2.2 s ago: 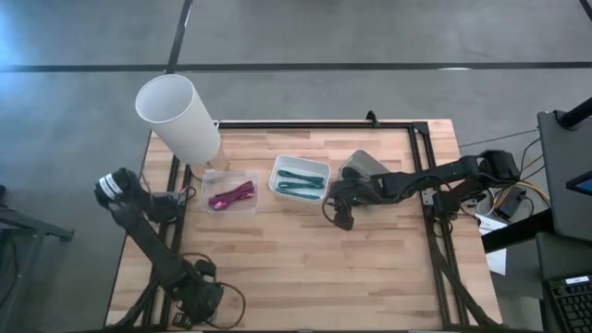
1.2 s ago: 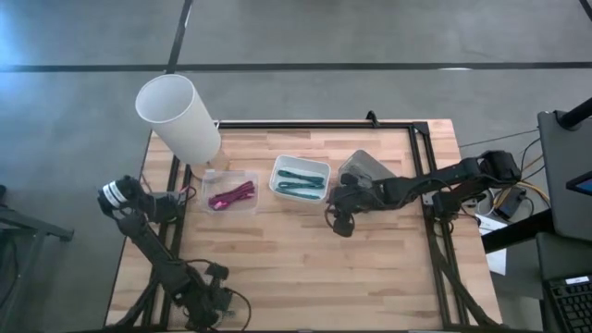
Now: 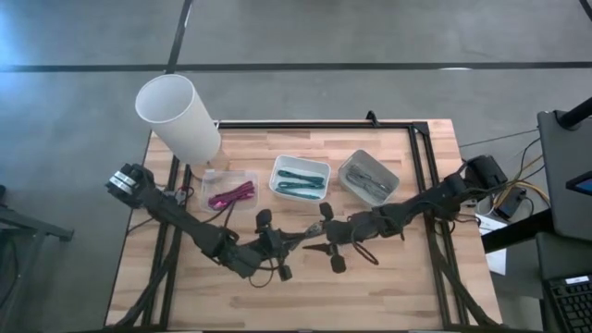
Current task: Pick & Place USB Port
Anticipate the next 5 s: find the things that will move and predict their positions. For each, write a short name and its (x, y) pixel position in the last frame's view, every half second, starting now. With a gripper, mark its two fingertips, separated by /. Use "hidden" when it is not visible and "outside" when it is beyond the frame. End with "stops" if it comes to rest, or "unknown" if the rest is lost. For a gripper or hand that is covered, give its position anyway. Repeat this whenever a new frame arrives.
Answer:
gray USB cable: (304, 235) (306, 238) (306, 238) (306, 238) (314, 230) (349, 198) (368, 178) hidden (372, 188) stops
robot's right gripper: (303, 247)/(301, 240) (303, 245)/(302, 238) (303, 244)/(302, 239) (303, 242)/(303, 241) (308, 236)/(308, 235) (348, 197)/(348, 196) (373, 181)/(374, 181) (378, 186)/(378, 186) (377, 192)/(377, 192) (370, 188)/(372, 184) (361, 180)/(363, 175)

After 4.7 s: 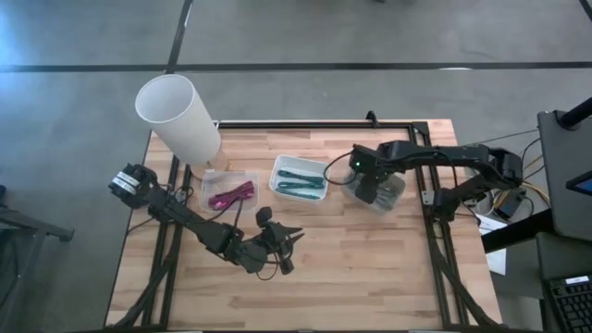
robot's left gripper: (301, 227)/(303, 232) (296, 222)/(298, 227) (265, 199)/(266, 204) (251, 192)/(253, 197) (239, 183)/(240, 188) (233, 184)/(234, 188) (229, 182)/(230, 187) (229, 185)/(230, 189) (226, 176)/(228, 180) stops
robot's right gripper: (366, 184)/(368, 179) (366, 183)/(368, 178) (376, 188)/(376, 185) (365, 204)/(364, 200) (372, 202)/(371, 198) (379, 207)/(377, 202) (386, 207)/(384, 204) (385, 210)/(383, 205) (379, 210)/(378, 206) (376, 203)/(375, 198) (375, 202)/(375, 199)

